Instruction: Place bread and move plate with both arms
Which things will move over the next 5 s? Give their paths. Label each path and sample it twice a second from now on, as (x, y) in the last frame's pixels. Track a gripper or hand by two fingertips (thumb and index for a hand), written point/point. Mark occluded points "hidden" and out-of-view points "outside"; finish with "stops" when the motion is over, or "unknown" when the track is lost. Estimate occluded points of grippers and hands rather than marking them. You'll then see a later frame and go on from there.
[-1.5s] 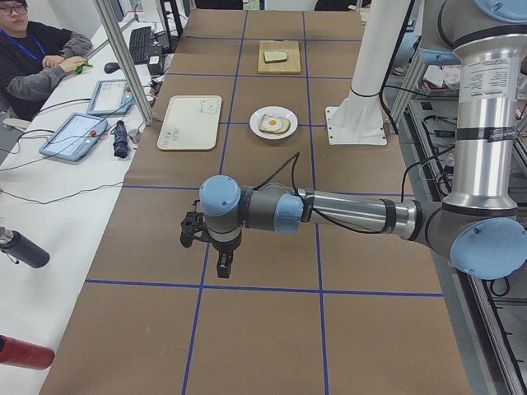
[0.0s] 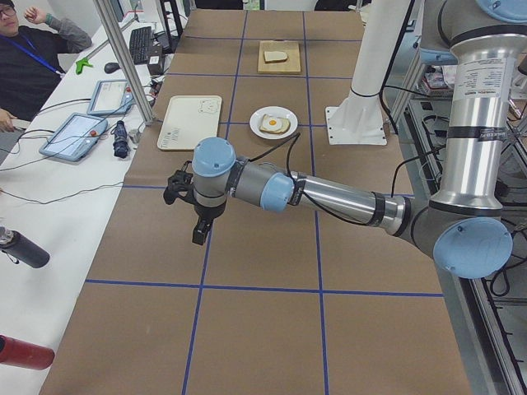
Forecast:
robot's right gripper: (257, 2)/outside (256, 8)/(254, 2) (255, 30)/(255, 24) (261, 45)/(259, 39) (267, 52)/(265, 47) (271, 56)/(269, 51) (271, 57)/(270, 54) (270, 56)/(270, 55) (270, 55)/(270, 55) (270, 54)/(270, 54) (270, 48)/(270, 48)

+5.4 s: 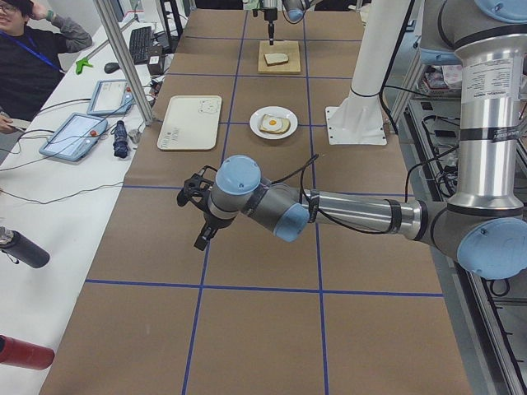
hand on the left: (12, 121)/(18, 130) (12, 121)/(18, 130) (13, 121)/(18, 130) (13, 121)/(18, 130) (13, 121)/(17, 130) (16, 120)/(15, 130) (20, 120)/(17, 130) (23, 121)/(19, 130) (26, 121)/(22, 130) stops
robot's right gripper: (273, 47)/(273, 46) (274, 49)/(274, 48) (272, 55)/(272, 54) (273, 57)/(272, 56) (273, 57)/(273, 56) (275, 57)/(274, 56) (278, 57)/(277, 56) (278, 57)/(277, 57) (277, 57)/(277, 57) (279, 53)/(279, 53) (278, 47)/(278, 47)

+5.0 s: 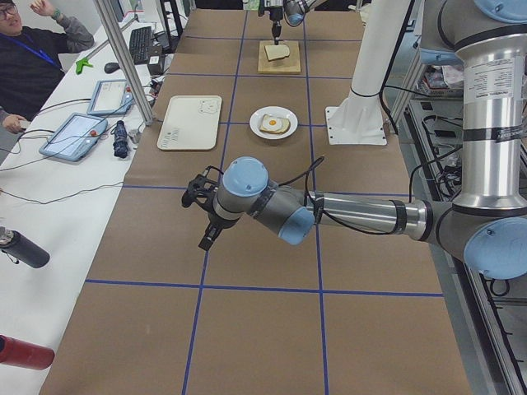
plain bread slice: (278, 52) (268, 60) (258, 68) (260, 85) (273, 110) (275, 116) stops
hand on the right: (34, 9)/(30, 6) (31, 13)/(27, 10) (29, 18)/(24, 14) stops
robot's left gripper: (205, 244)/(220, 219) (206, 243)/(220, 218) (206, 242)/(220, 217) (207, 244)/(220, 217) (208, 246)/(220, 219) (209, 247)/(221, 220) (209, 247)/(221, 220) (209, 247)/(221, 220) (209, 246)/(221, 220) (210, 241)/(222, 214) (201, 226)/(216, 201)
robot's right gripper: (278, 47)/(277, 47) (267, 46)/(267, 46) (257, 54)/(257, 55) (262, 81)/(262, 81) (277, 105)/(277, 105) (280, 111)/(280, 111) (278, 111)/(278, 111) (280, 113)/(280, 113) (275, 110)/(275, 110) (259, 90)/(260, 88) (238, 62)/(240, 57)

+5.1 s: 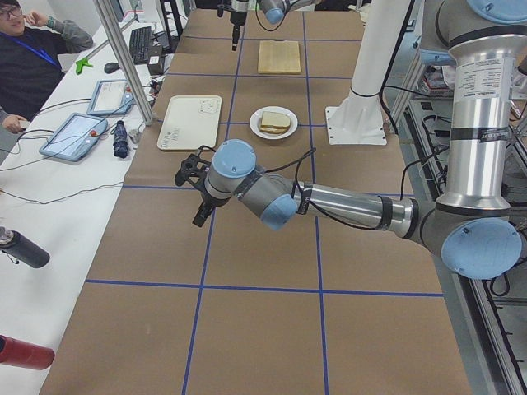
robot's left gripper: (200, 220)/(215, 196) (211, 195)/(220, 171) (234, 171)/(239, 149) (251, 149)/(254, 129) (261, 141)/(263, 124) (271, 137)/(272, 126) (274, 136)/(274, 127) (275, 140)/(275, 130) (277, 141)/(278, 132) (281, 139)/(281, 131) (282, 137)/(282, 132)
robot's right gripper: (236, 53)/(237, 47) (242, 20)/(240, 12) (263, 8)/(260, 0) (269, 5)/outside stops

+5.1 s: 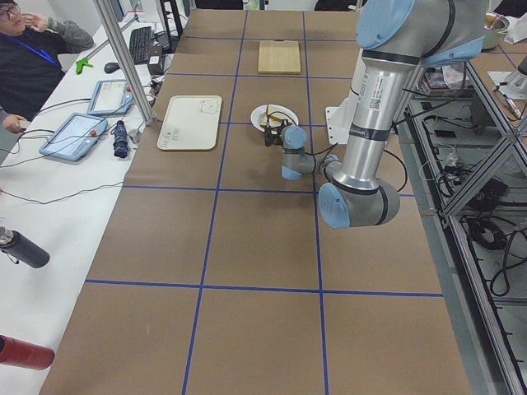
plain bread slice: (276, 118) (265, 111) (255, 104) (237, 99) (196, 102) (184, 107) (183, 110) (185, 112) stops
white round plate: (274, 120) (264, 114) (253, 108) (236, 104) (195, 106) (183, 112) (184, 115) (186, 117) stops
toast with fried egg: (275, 122) (265, 116) (254, 109) (237, 105) (197, 109) (186, 114) (186, 117) (188, 119) stops
hand on the right: (25, 24)/(18, 16) (24, 25)/(18, 17) (24, 26)/(18, 19) (24, 28)/(18, 20) (24, 32)/(18, 23) stops
robot's left gripper: (282, 134)/(282, 132) (282, 129)/(282, 128) (277, 124)/(277, 123) (251, 111)/(251, 110) (211, 110)/(211, 110) (200, 115)/(199, 114) (208, 119)/(205, 115) (220, 118)/(209, 103) (235, 113)/(227, 95) (243, 113)/(242, 93) (239, 127)/(244, 111)

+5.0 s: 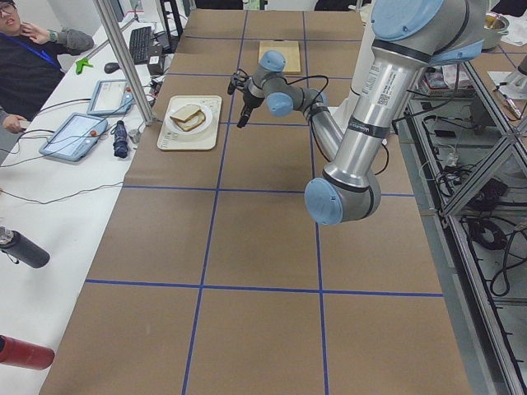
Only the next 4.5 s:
hand on the left: (28, 121)/(24, 130) (28, 121)/(24, 130) (28, 121)/(24, 130) (28, 121)/(24, 130) (28, 121)/(24, 130) (47, 100)/(47, 107) (71, 74)/(75, 79) (80, 63)/(87, 67) stops
hand on the right: (22, 33)/(20, 26) (22, 34)/(20, 27) (22, 34)/(20, 27) (21, 35)/(18, 30) (26, 26)/(24, 21) (30, 21)/(27, 17) (34, 17)/(31, 13) (42, 13)/(39, 9) (50, 9)/(47, 5) (50, 9)/(47, 6)
robot's left gripper: (239, 127)/(244, 112) (218, 157)/(229, 145) (197, 209)/(213, 193) (206, 254)/(221, 232) (228, 276)/(240, 249) (229, 282)/(241, 255) (230, 283)/(242, 256) (231, 277)/(243, 250) stops

